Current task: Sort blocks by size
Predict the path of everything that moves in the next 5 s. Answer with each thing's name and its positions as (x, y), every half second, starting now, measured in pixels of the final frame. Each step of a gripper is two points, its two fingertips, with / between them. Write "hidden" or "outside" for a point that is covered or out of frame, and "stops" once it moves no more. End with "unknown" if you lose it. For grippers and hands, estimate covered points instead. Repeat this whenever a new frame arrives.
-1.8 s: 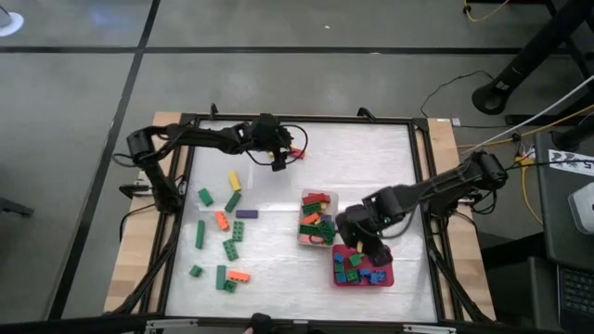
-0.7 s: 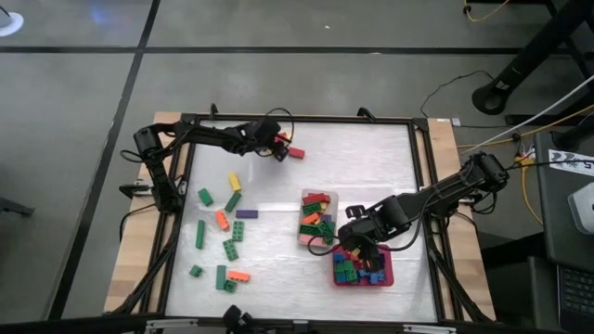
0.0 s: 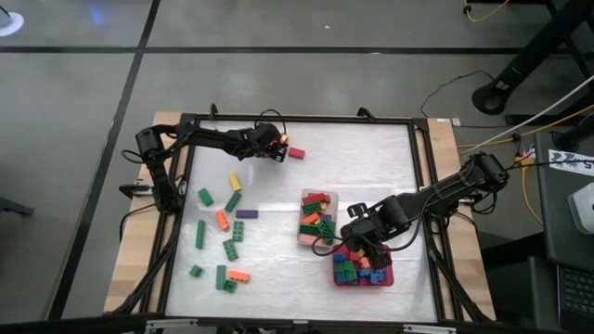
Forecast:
long yellow block: hidden hidden hidden hidden (284, 165) (310, 191) (323, 204) stops
robot's left gripper: (266, 145)/(276, 149) (265, 151)/(274, 155) (261, 158)/(271, 163) (259, 162)/(264, 166) (274, 168)/(277, 171) (315, 189)/(316, 194) (316, 196)/(318, 205) (293, 172)/(296, 180) (274, 175)/(276, 182) stops
robot's right gripper: (361, 250)/(357, 239) (361, 248)/(356, 237) (360, 244)/(354, 234) (352, 228)/(347, 218) (345, 204)/(342, 194) (340, 180)/(338, 169) (326, 158)/(327, 147) (300, 149)/(302, 140) (296, 151)/(298, 143) (297, 155)/(300, 147) (301, 157)/(303, 149)

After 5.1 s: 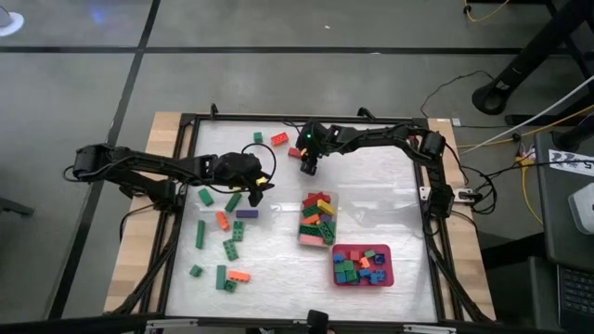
long red block: (296, 153) (296, 153) (296, 153) (297, 156) (297, 159) (298, 161) (299, 161) (299, 161) (300, 161) (302, 164) (304, 166)
robot's right gripper: (301, 157)/(304, 149) (300, 157)/(303, 149) (301, 157)/(304, 149) (301, 155)/(303, 149) (305, 159)/(306, 153) (307, 170)/(308, 164) (306, 168)/(308, 162) (306, 166)/(307, 160) (304, 166)/(307, 157) (302, 170)/(305, 162) (310, 170)/(311, 165)

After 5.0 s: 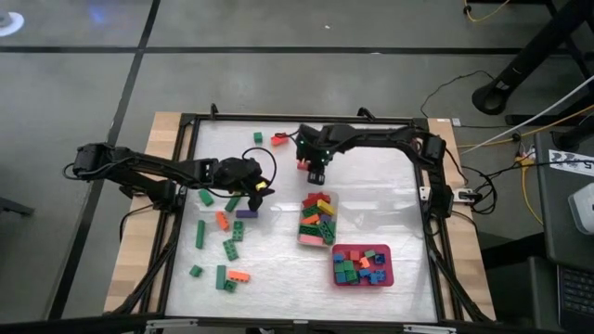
long red block: (304, 166) (309, 189) (311, 202) stops
long red-orange block: (279, 139) (279, 139) (279, 139) (279, 139) (279, 139) (279, 139) (279, 139) (279, 139) (283, 142) (296, 158) (309, 205)
robot's left gripper: (272, 185)/(274, 192) (272, 183)/(274, 191) (272, 183)/(274, 191) (270, 157)/(274, 163) (270, 130)/(275, 136) (282, 133)/(286, 140) (277, 133)/(281, 139) (276, 139)/(280, 145) (278, 140)/(279, 143) (300, 164)/(300, 167) (312, 207)/(312, 211)
robot's right gripper: (310, 170)/(311, 165) (321, 192)/(321, 186) (326, 206)/(324, 198) (326, 205)/(323, 193) (322, 200)/(320, 187) (330, 183)/(329, 171) (334, 163)/(335, 152) (339, 149)/(342, 139) (341, 149)/(343, 139) (343, 138)/(344, 129) (341, 149)/(342, 141)

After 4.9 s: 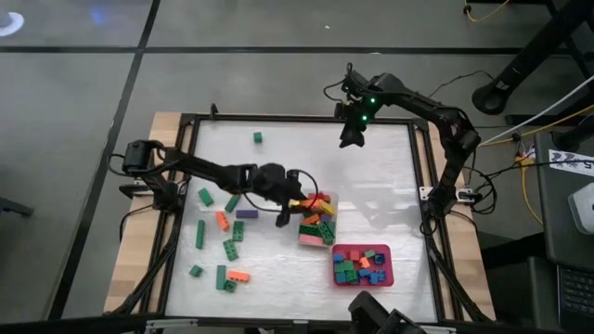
long red-orange block: (308, 202) (310, 216) (310, 220) (310, 220) (310, 220) (310, 220) (310, 220) (310, 220) (310, 220) (310, 220) hidden
robot's left gripper: (311, 206)/(311, 209) (313, 208)/(312, 215) (307, 171)/(309, 180) (258, 139)/(265, 141) (259, 136)/(265, 138) (261, 132)/(268, 133) (257, 129)/(264, 129) (259, 130)/(265, 131) (258, 134)/(264, 136) (268, 136)/(272, 138) (314, 171)/(315, 174)
robot's right gripper: (341, 146)/(341, 139) (341, 149)/(341, 142) (339, 150)/(340, 143) (326, 160)/(325, 151) (322, 168)/(320, 158) (322, 166)/(321, 156) (322, 166)/(321, 156) (322, 166)/(321, 156) (322, 166)/(321, 156) (328, 165)/(327, 155) (339, 148)/(340, 139)

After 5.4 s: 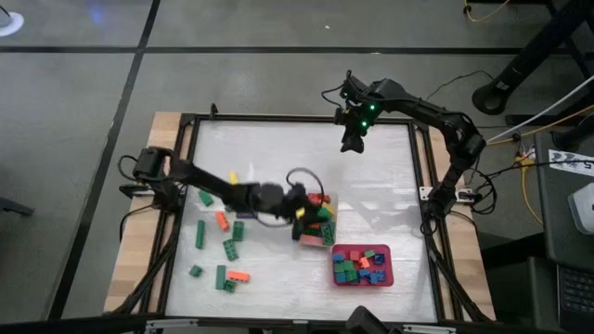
small green block: (324, 214) (352, 263) (345, 265) (340, 266) stops
long yellow block: (234, 181) (234, 181) (234, 181) (234, 181) (234, 181) (234, 181) (234, 181) (234, 181) hidden (305, 174) (310, 217)
robot's left gripper: (327, 212)/(327, 217) (354, 260)/(353, 267) (352, 246)/(351, 260) (290, 183)/(295, 194) (247, 161)/(254, 169) (227, 168)/(236, 171) (231, 179)/(240, 181) (233, 183)/(242, 183) (246, 178)/(248, 179) (304, 167)/(305, 167) (312, 214)/(313, 218)
robot's right gripper: (341, 152)/(342, 144) (341, 152)/(343, 144) (338, 149)/(340, 142) (336, 159)/(333, 152) (350, 170)/(346, 161) stops

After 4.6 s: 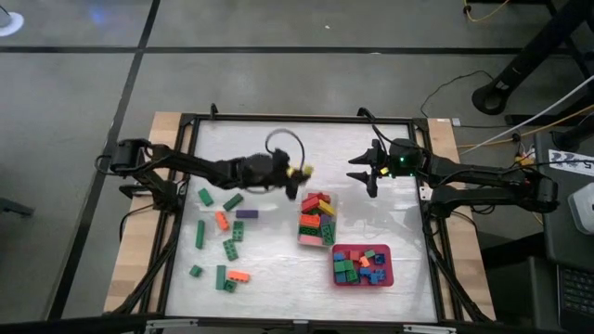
long yellow block: (305, 174) (311, 227) stops
robot's left gripper: (309, 175)/(310, 176) (311, 220)/(312, 223) (314, 216)/(315, 220) (311, 199)/(312, 203) (287, 203)/(289, 213) (256, 211)/(257, 221) (247, 208)/(248, 219) (254, 211)/(255, 218) (281, 201)/(282, 205) (310, 189)/(311, 193) (317, 191)/(319, 196)
robot's right gripper: (347, 173)/(349, 162) (347, 173)/(349, 162) (347, 173)/(349, 162) (347, 173)/(349, 162) (347, 173)/(349, 162) (351, 179)/(352, 168) (356, 184)/(357, 173) (357, 187)/(357, 177) stops

